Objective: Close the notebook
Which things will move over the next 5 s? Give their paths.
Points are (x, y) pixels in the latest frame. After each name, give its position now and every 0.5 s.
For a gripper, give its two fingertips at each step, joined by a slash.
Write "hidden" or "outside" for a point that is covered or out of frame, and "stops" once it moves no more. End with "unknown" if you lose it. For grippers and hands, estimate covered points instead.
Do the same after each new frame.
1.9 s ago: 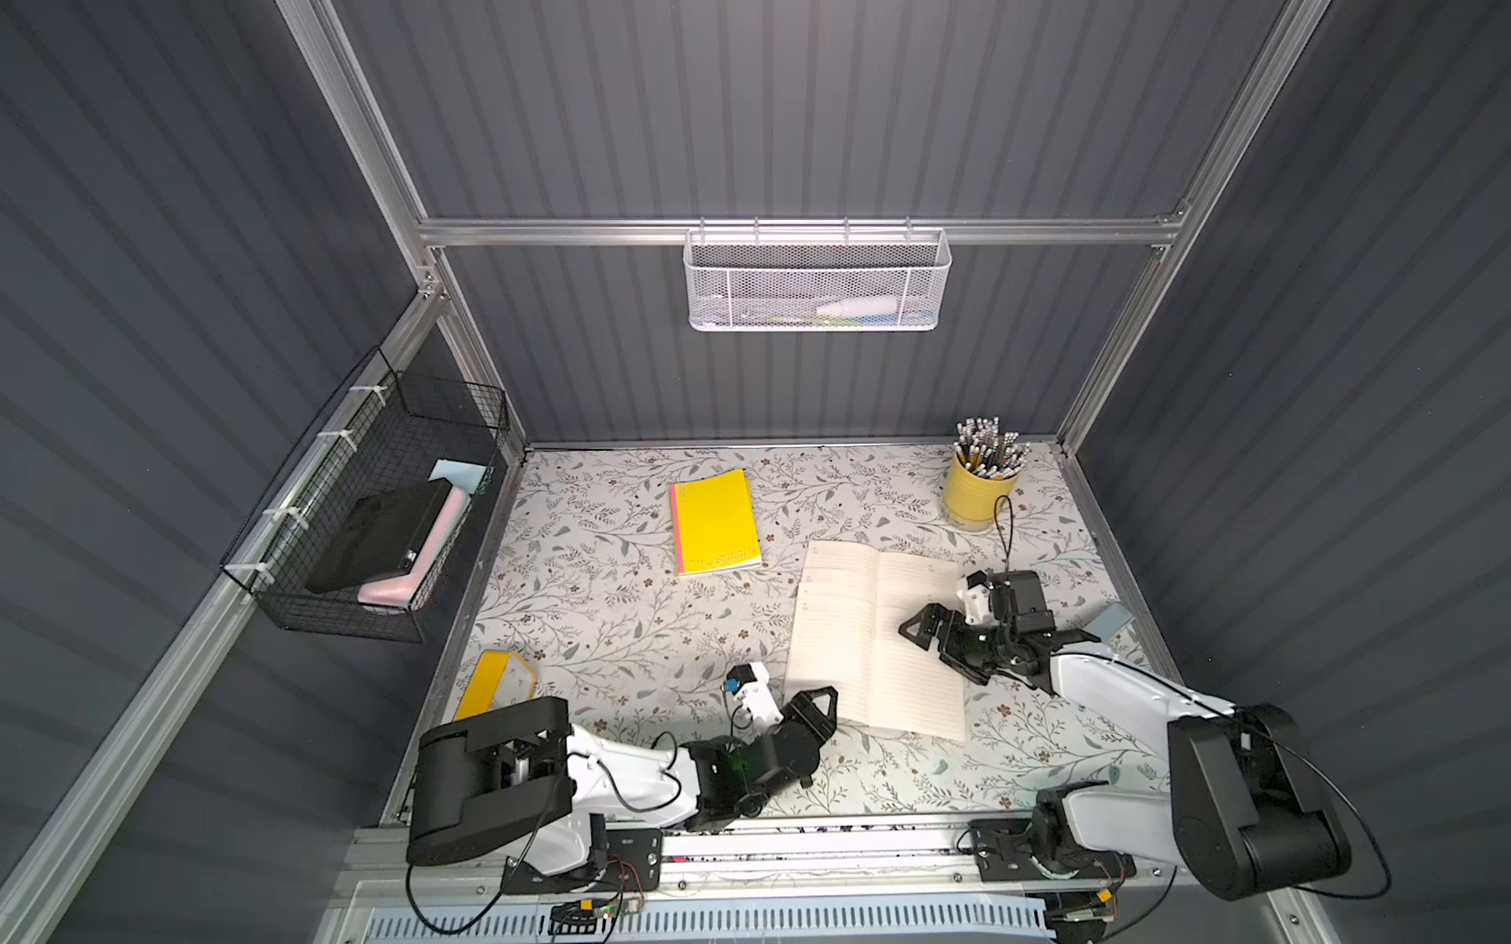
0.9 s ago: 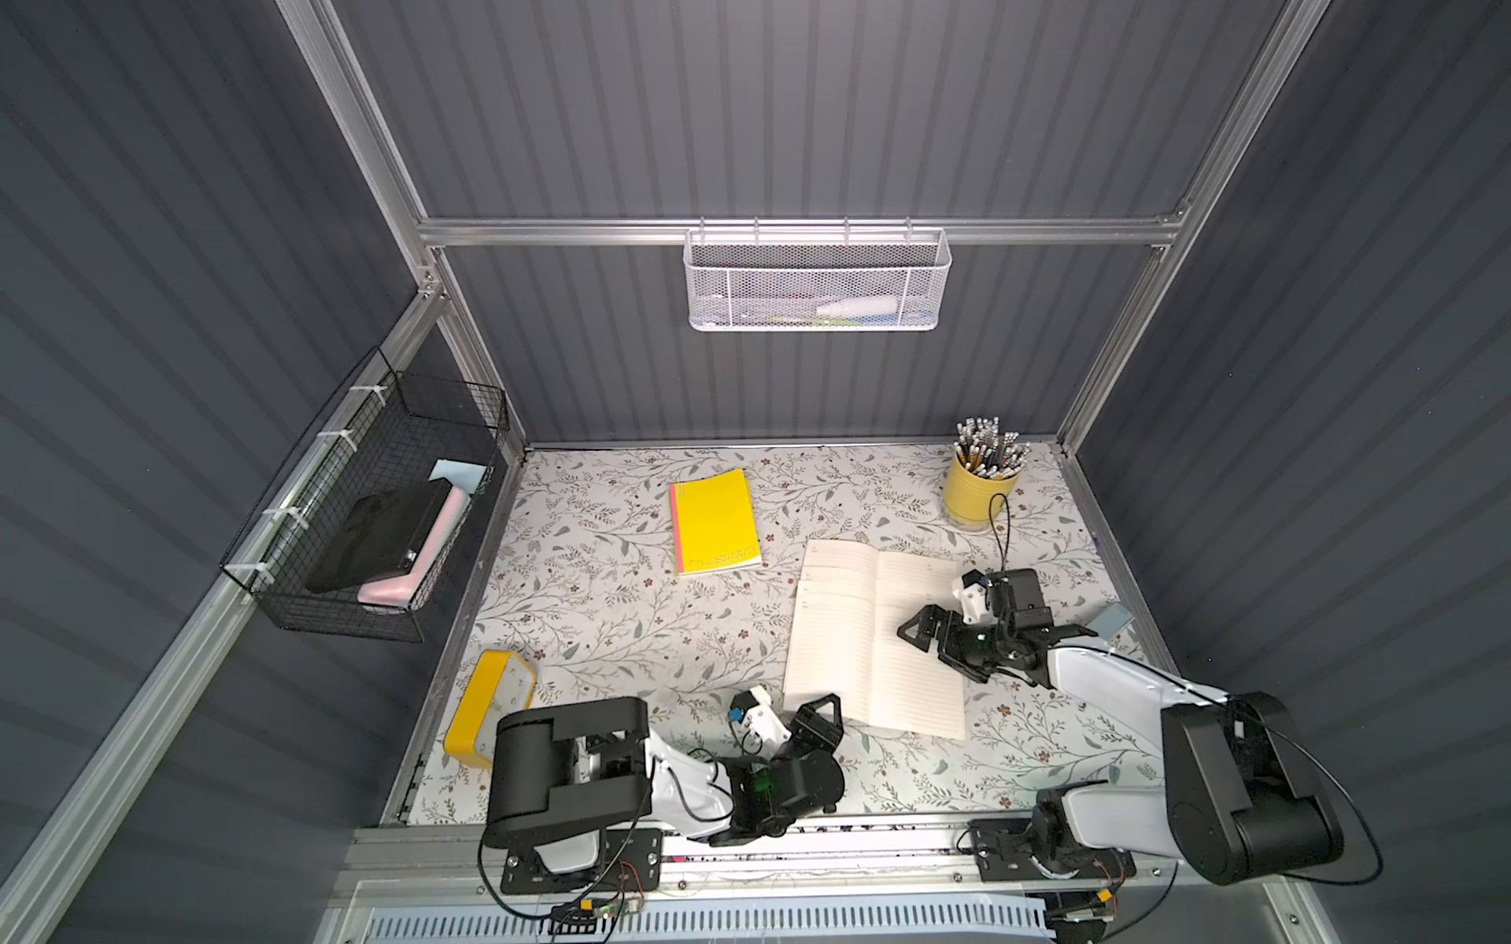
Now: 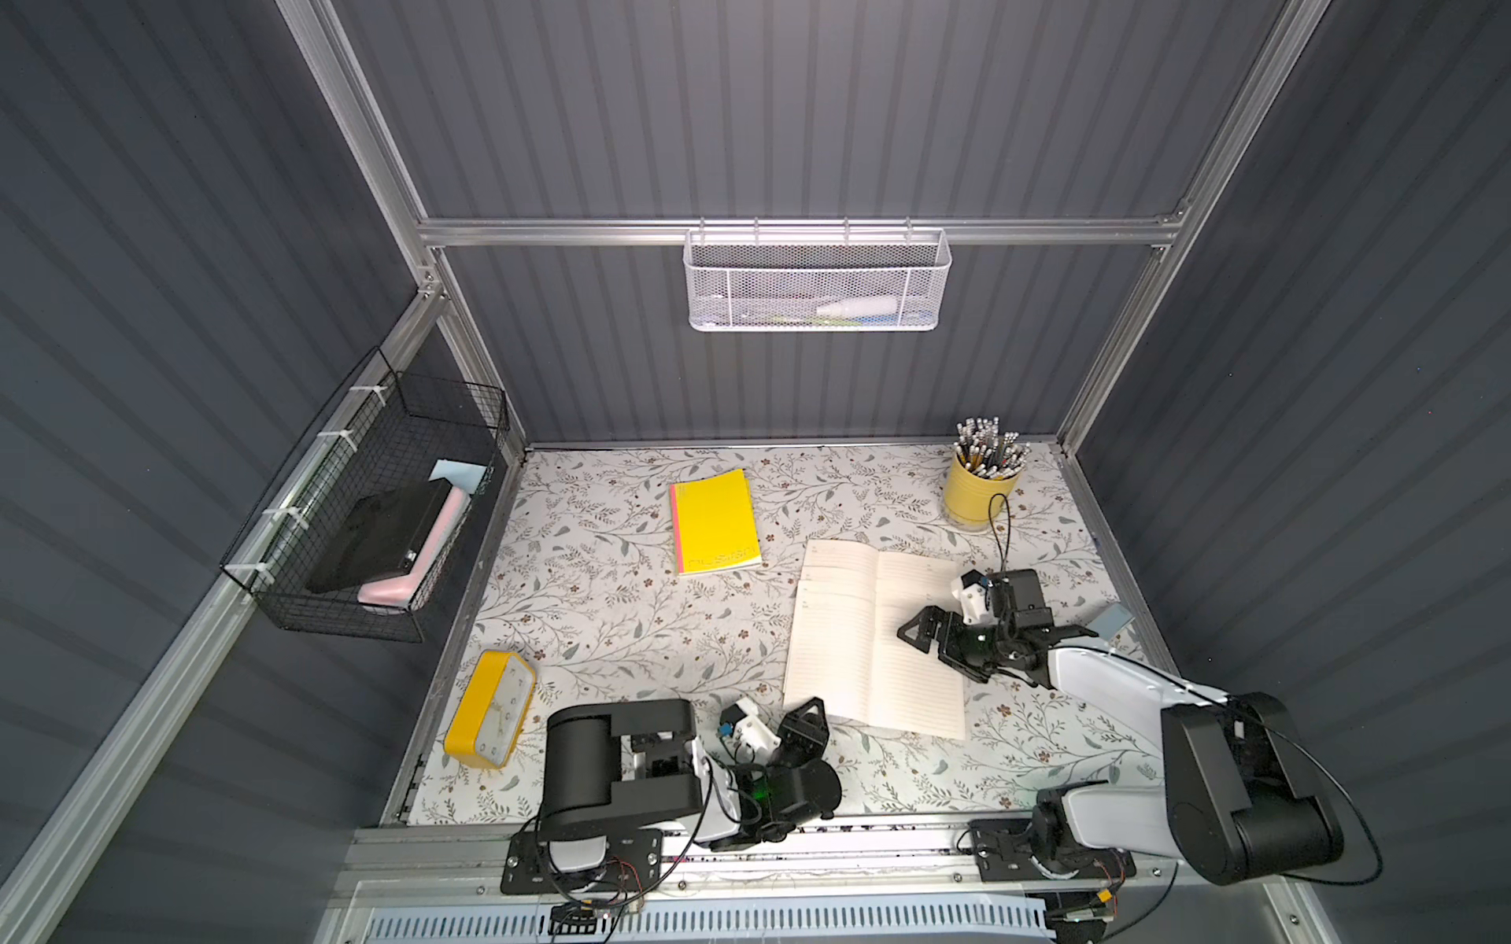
white and orange notebook: (878, 635) (878, 635) (874, 642) (806, 648) (738, 655) (727, 662) (733, 663) (745, 662) (758, 659) (746, 665) (729, 673)
robot's left gripper: (814, 715)/(819, 702) (817, 704)/(817, 704) (827, 688)/(827, 688) (757, 664)/(757, 664) (701, 669)/(702, 668) (700, 670)/(701, 670) (715, 678)/(724, 676) (742, 673)/(764, 671) (761, 637)/(783, 637) (746, 605)/(776, 607) (701, 620)/(735, 619)
robot's right gripper: (899, 634)/(939, 657) (898, 634)/(938, 657) (895, 624)/(934, 646) (840, 622)/(880, 639) (771, 623)/(810, 635) (731, 654)/(769, 664) (725, 657)/(762, 667) (725, 657)/(761, 667) (742, 639)/(785, 648) (750, 599)/(798, 606) (752, 599)/(799, 607)

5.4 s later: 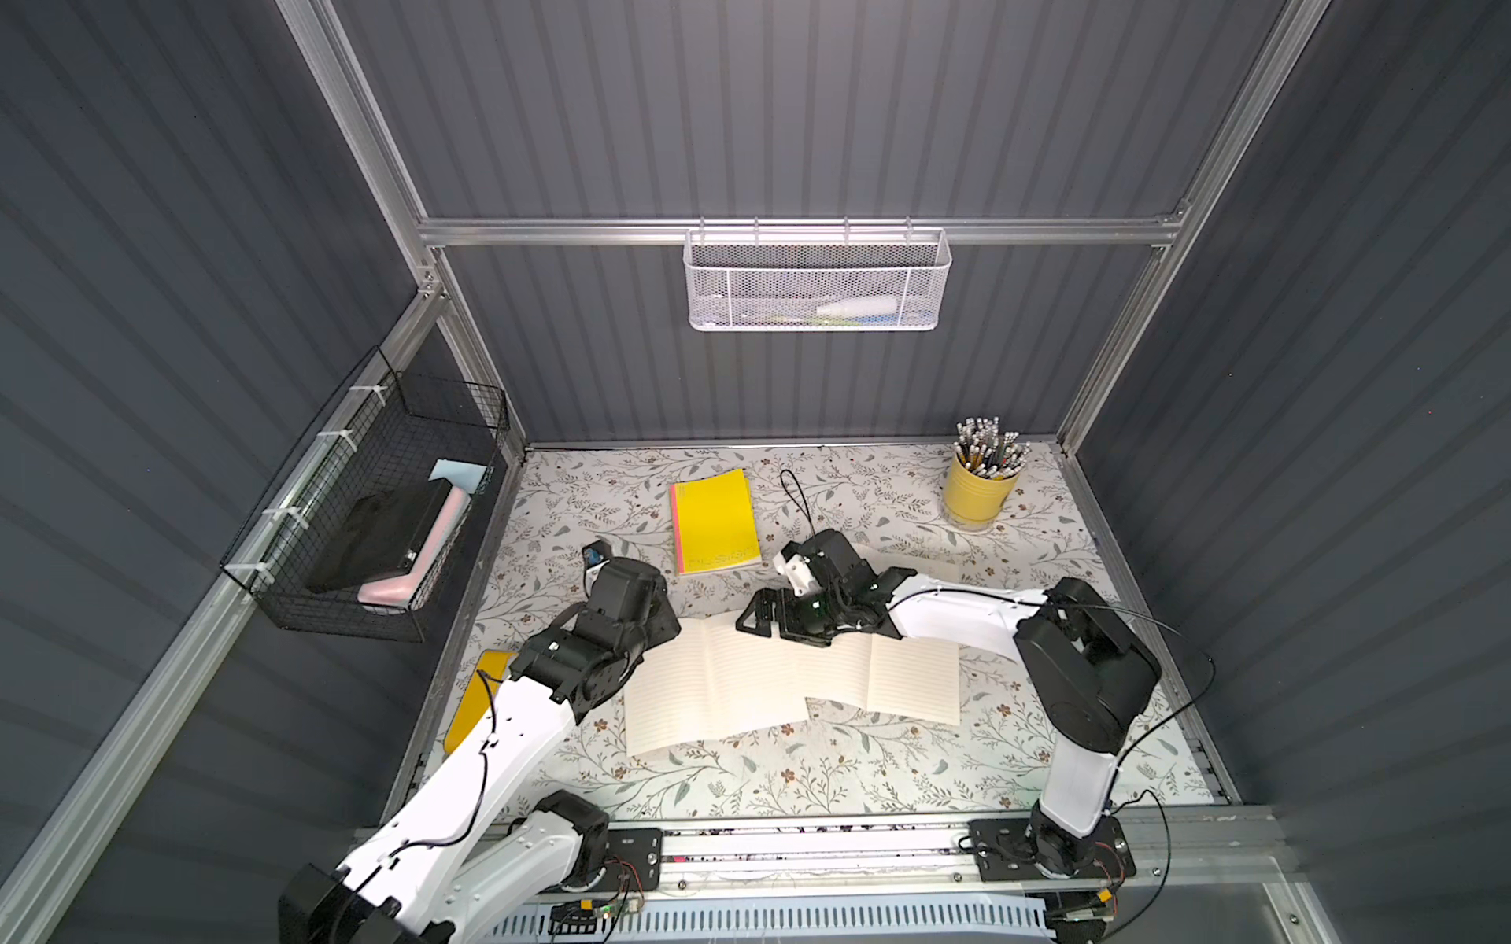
white and orange notebook: (715, 680) (715, 680) (715, 680) (715, 680) (715, 680) (716, 677) (722, 672) (744, 666) (752, 666) stops
robot's left gripper: (633, 620)/(669, 605) (642, 680)/(677, 661) (604, 681)/(650, 656) (613, 684)/(651, 651) (637, 682)/(666, 651) (649, 668)/(672, 635) (678, 642)/(701, 612) (702, 615)/(727, 589) (726, 615)/(755, 589) (742, 626)/(772, 602) (739, 638)/(771, 613)
robot's right gripper: (736, 627)/(779, 635) (738, 646)/(780, 654) (738, 646)/(780, 654) (738, 646)/(780, 654) (738, 646)/(780, 654) (738, 646)/(779, 654) (737, 647)/(780, 654) (743, 646)/(787, 654) (768, 622)/(813, 633) (782, 611)/(827, 622) (775, 599)/(813, 613)

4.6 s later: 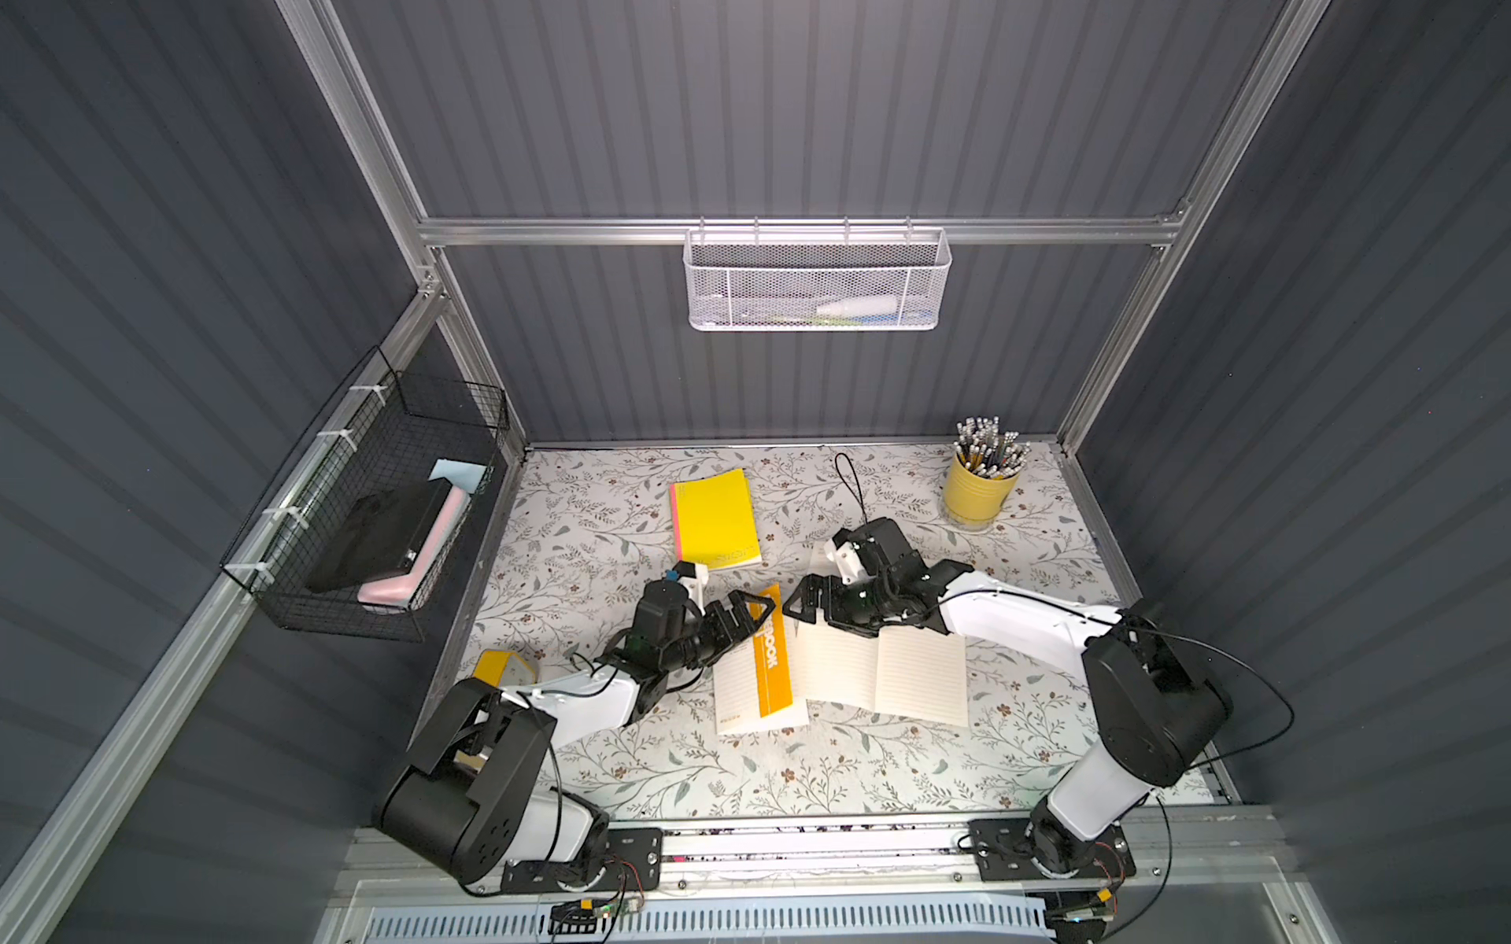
robot's left gripper: (741, 629)/(772, 605) (740, 639)/(772, 614) (738, 647)/(771, 623) (728, 651)/(765, 626) (729, 634)/(768, 611) (694, 625)/(742, 603) (639, 652)/(690, 623) (667, 660)/(709, 630) (692, 667)/(721, 644) (701, 681)/(722, 663) (713, 686)/(722, 679)
robot's right gripper: (783, 610)/(827, 621) (769, 602)/(805, 617) (758, 632)/(794, 650) (752, 634)/(784, 655) (754, 619)/(788, 637) (749, 617)/(783, 633) (733, 628)/(767, 643) (732, 651)/(770, 666) stops

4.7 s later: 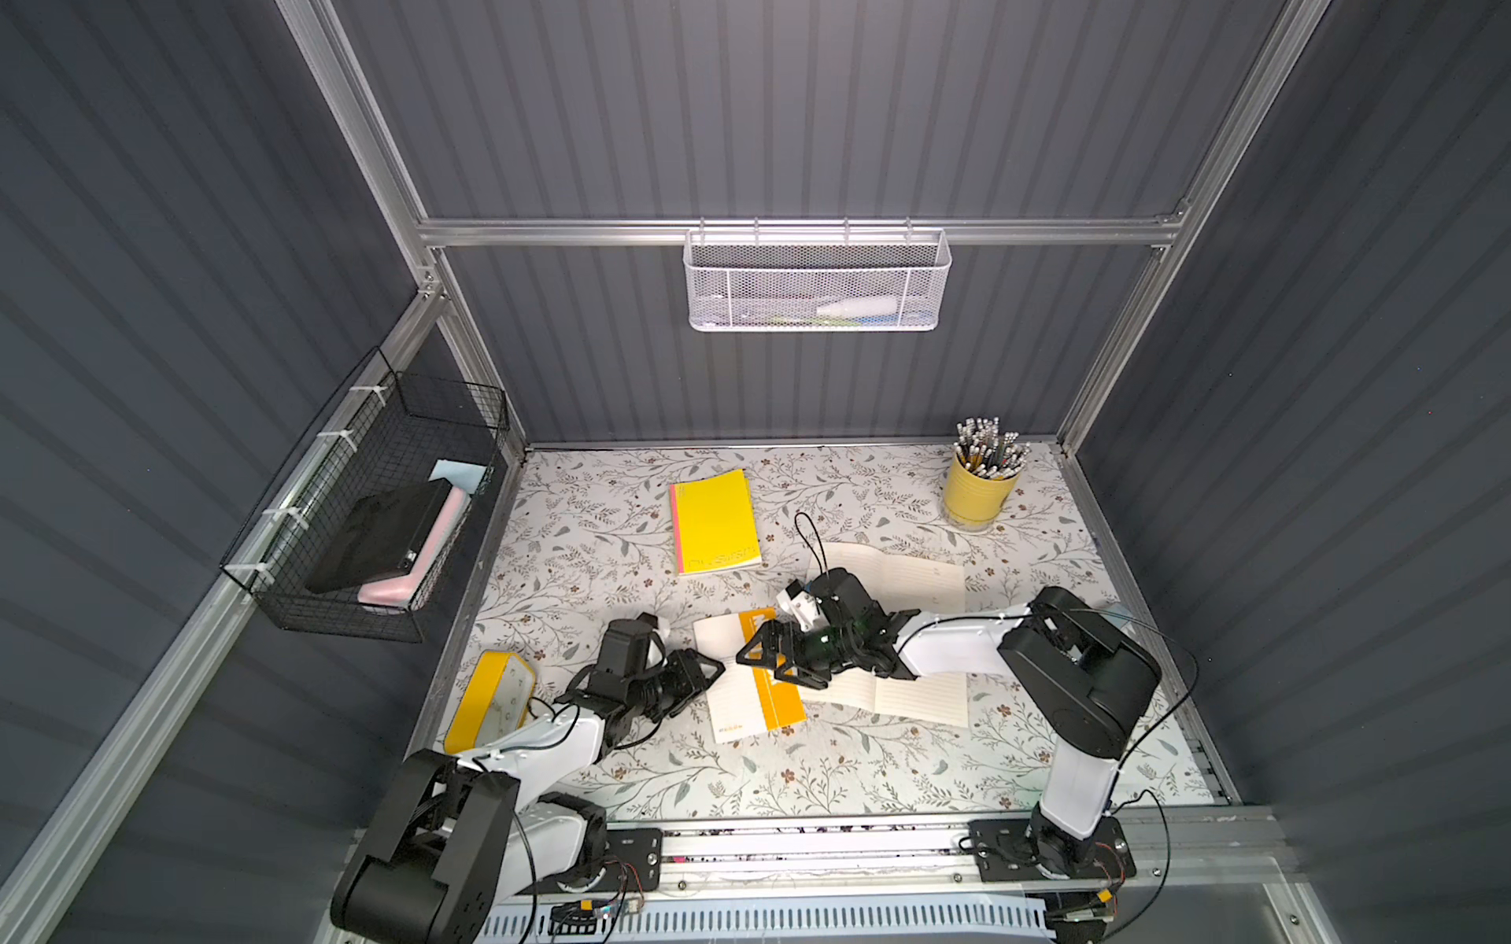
white and orange notebook: (751, 673) (751, 652) (751, 631) (755, 578) (754, 514) (725, 509) (714, 512) stops
robot's left gripper: (706, 684)/(723, 669) (720, 686)/(722, 684) (726, 661)/(726, 661) (733, 580)/(734, 579) (736, 499)/(737, 499) (694, 504)/(694, 503) (692, 515)/(693, 514) (693, 519)/(693, 519) (693, 534)/(694, 533) (691, 523)/(692, 522) (682, 527)/(692, 518)
robot's right gripper: (737, 660)/(774, 676) (735, 661)/(772, 677) (730, 652)/(767, 666) (757, 582)/(790, 596) (796, 562)/(829, 580) (812, 559)/(846, 579) stops

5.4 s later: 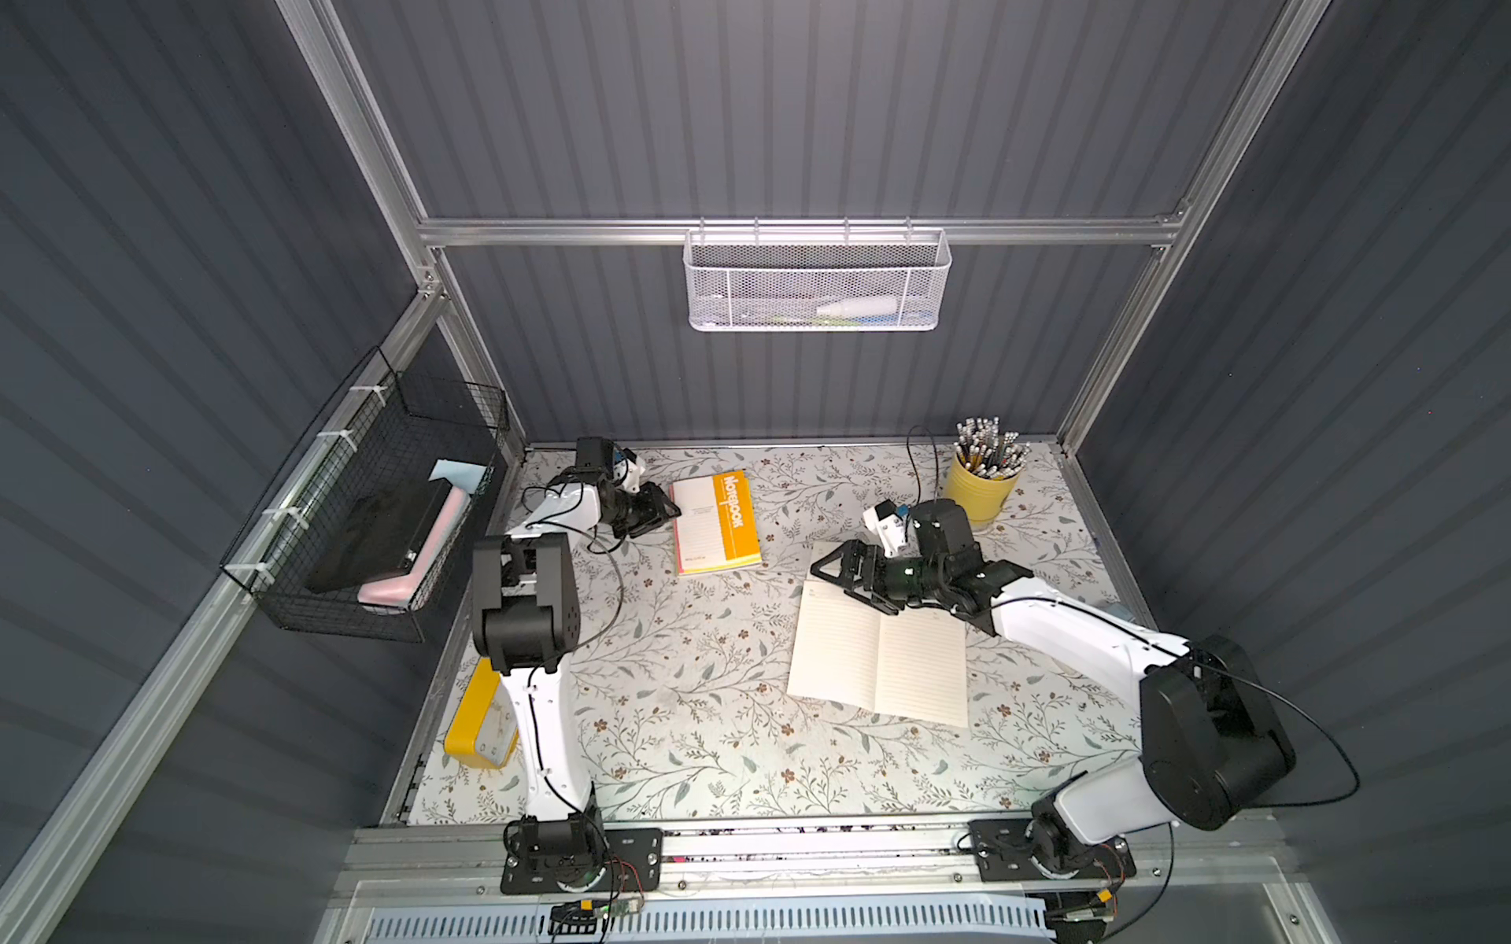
white and orange notebook: (883, 632) (883, 632) (883, 632) (883, 632) (883, 632) (883, 634) (879, 635) (871, 634) (862, 631) (838, 632) (791, 638)
robot's left gripper: (663, 520)/(679, 511) (683, 534)/(700, 528) (747, 625)/(764, 618) (768, 670)/(787, 663) (787, 677)/(804, 670) (803, 681)/(804, 681) (804, 667)/(810, 664) (797, 676)/(808, 672) (804, 670)/(805, 669) (773, 609)/(773, 608) (728, 635)/(728, 635)
robot's right gripper: (812, 570)/(844, 590) (820, 588)/(854, 608) (886, 609)/(921, 636) (902, 638)/(940, 670) (903, 638)/(940, 671) (902, 638)/(939, 670) (906, 611)/(946, 640) (899, 620)/(939, 648) (897, 622)/(937, 650) (842, 611)/(886, 629) (779, 624)/(818, 639)

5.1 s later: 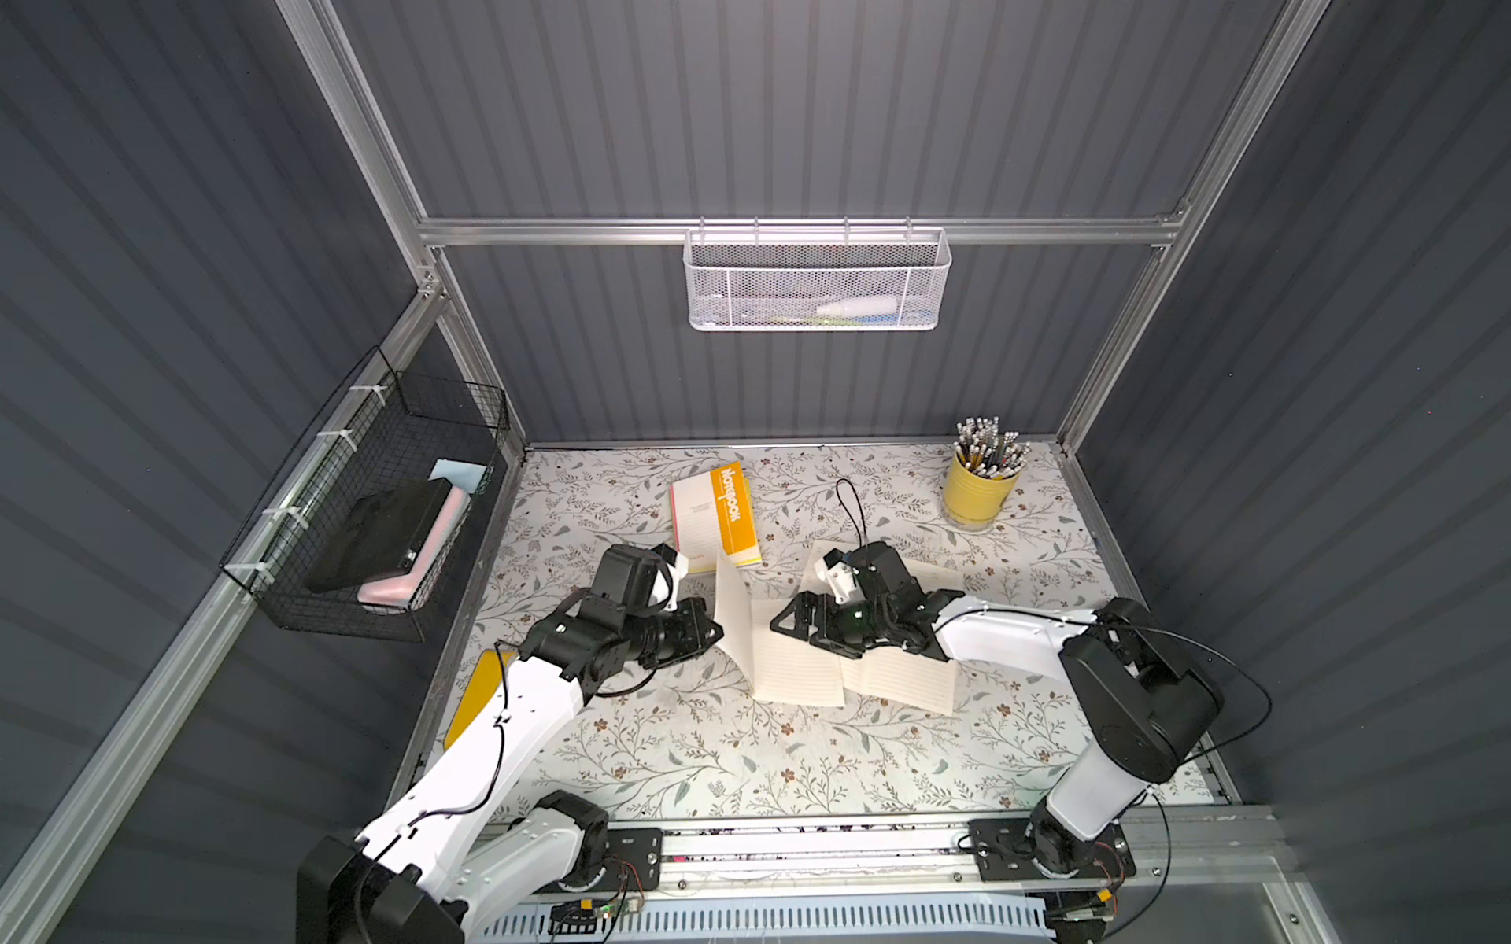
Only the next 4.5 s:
white and orange notebook: (781, 640) (751, 642) (755, 642) (737, 644) (717, 646) (713, 647) (715, 644) (725, 642) (755, 642) (757, 649)
robot's left gripper: (721, 633)/(721, 633) (705, 634)/(705, 633) (731, 631)/(733, 630) (744, 640)/(761, 635) (674, 609)/(700, 600) (598, 642)/(616, 628) (623, 639)/(639, 625) (663, 627)/(676, 614) (710, 626)/(724, 615) (738, 636)/(753, 628)

